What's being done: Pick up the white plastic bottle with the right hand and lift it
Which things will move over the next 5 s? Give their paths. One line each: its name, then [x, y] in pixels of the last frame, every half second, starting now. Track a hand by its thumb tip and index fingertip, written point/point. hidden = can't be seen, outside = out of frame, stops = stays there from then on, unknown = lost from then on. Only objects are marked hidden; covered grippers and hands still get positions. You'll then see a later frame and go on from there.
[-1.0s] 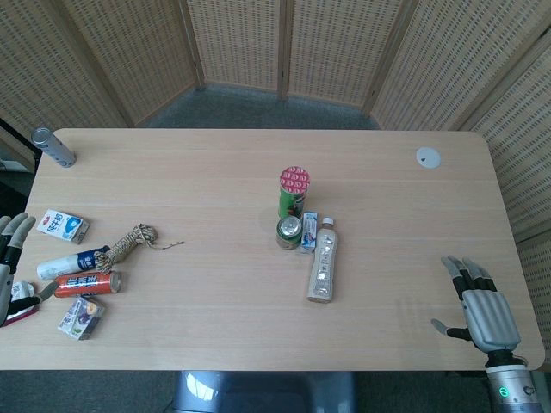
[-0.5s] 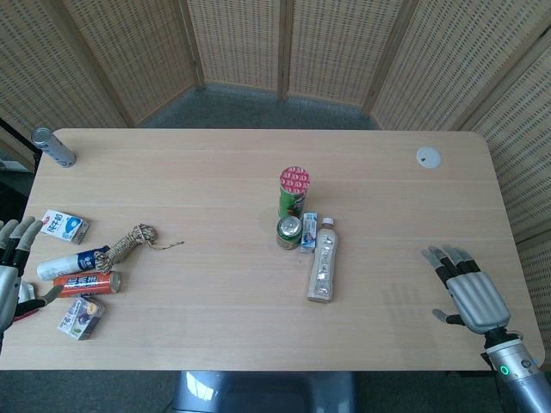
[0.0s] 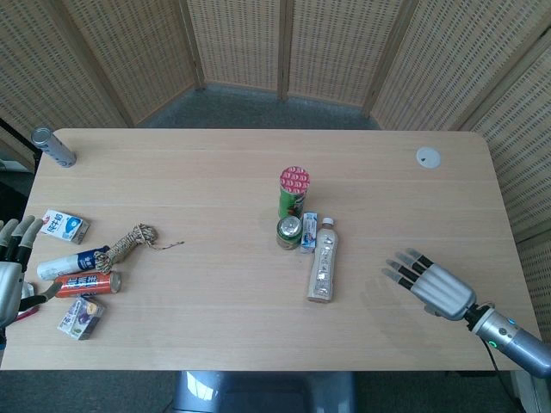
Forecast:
white plastic bottle: [324, 262] [324, 262] [324, 262] [324, 262] [324, 262] [325, 262] [337, 260] [352, 257] [364, 257] [366, 255] [354, 221]
left robot hand: [61, 283]/[42, 220] [59, 281]/[40, 219] [61, 282]/[42, 219] [62, 283]/[44, 220] [63, 284]/[45, 221] [64, 285]/[45, 221] [65, 285]/[47, 222] [68, 286]/[52, 223] stops
right robot hand: [424, 309]/[382, 270] [385, 302]/[345, 286] [354, 299]/[317, 295] [339, 294]/[302, 290] [333, 291]/[300, 286] [333, 289]/[307, 291] [342, 287]/[320, 290] [355, 282]/[334, 283] [369, 276]/[347, 273] [380, 267]/[356, 263] [380, 234]/[355, 226]

